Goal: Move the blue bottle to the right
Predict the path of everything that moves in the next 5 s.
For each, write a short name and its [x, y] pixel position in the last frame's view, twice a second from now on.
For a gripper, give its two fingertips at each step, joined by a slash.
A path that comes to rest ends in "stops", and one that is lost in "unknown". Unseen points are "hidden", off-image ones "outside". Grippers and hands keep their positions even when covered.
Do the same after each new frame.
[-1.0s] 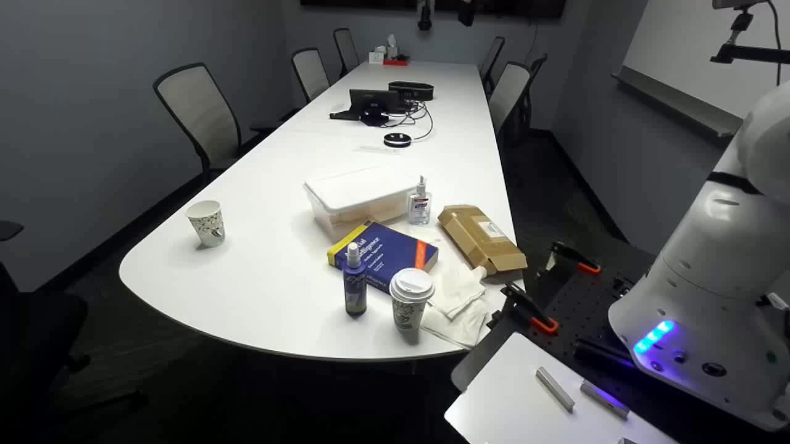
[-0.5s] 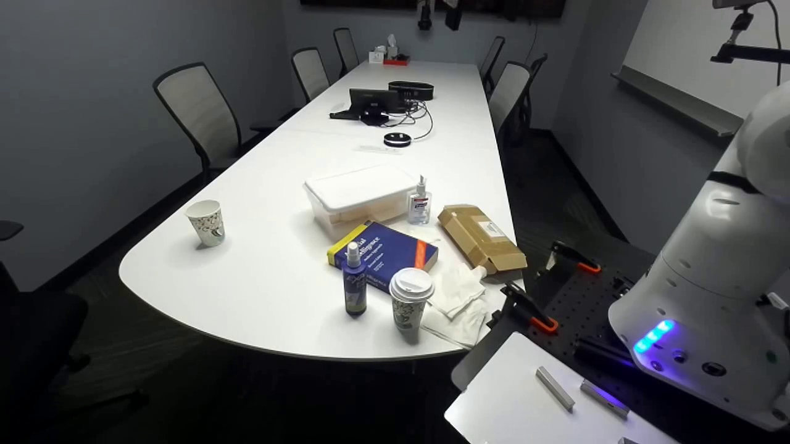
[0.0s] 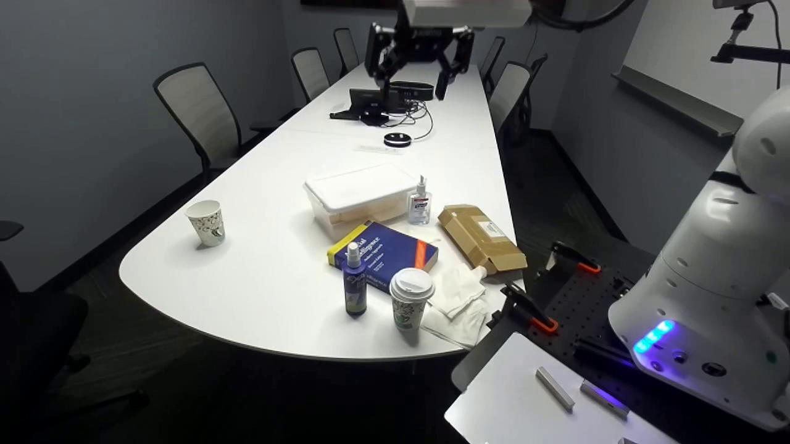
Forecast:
blue spray bottle: [354, 284] [354, 284] [354, 284] [354, 284] [354, 284] [354, 284] [353, 283] [352, 260] [373, 217] [405, 167] [436, 116]
gripper: [433, 98]/[383, 101] [403, 185]/[357, 189] [381, 230]/[339, 233] [364, 245]/[323, 248] [364, 251]/[323, 254] [363, 258]/[334, 259] [358, 261]/[345, 262] [355, 248]/[342, 249] [363, 186]/[349, 186] [407, 130]/[394, 127] [448, 93]/[436, 90]

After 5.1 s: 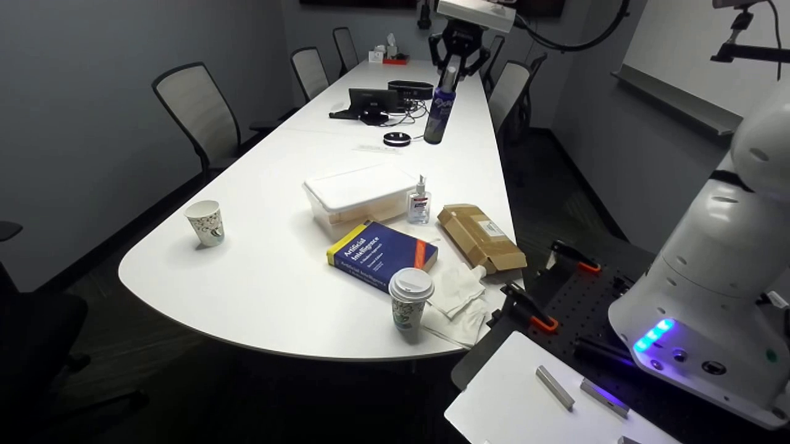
blue spray bottle: [441, 110] [448, 116] [455, 123] [462, 130] [468, 143] [471, 157] [473, 163] [474, 167] [471, 172] [468, 177] [465, 180]
gripper: [452, 90]/[441, 86] [469, 82]/[458, 79] [465, 96]/[456, 94] [472, 116]/[464, 114] [477, 129]/[469, 127] [480, 142]/[472, 141] [482, 149]/[474, 148] [482, 151]/[474, 150] [486, 154]/[477, 153] [486, 155]/[477, 154] [493, 150]/[469, 147]

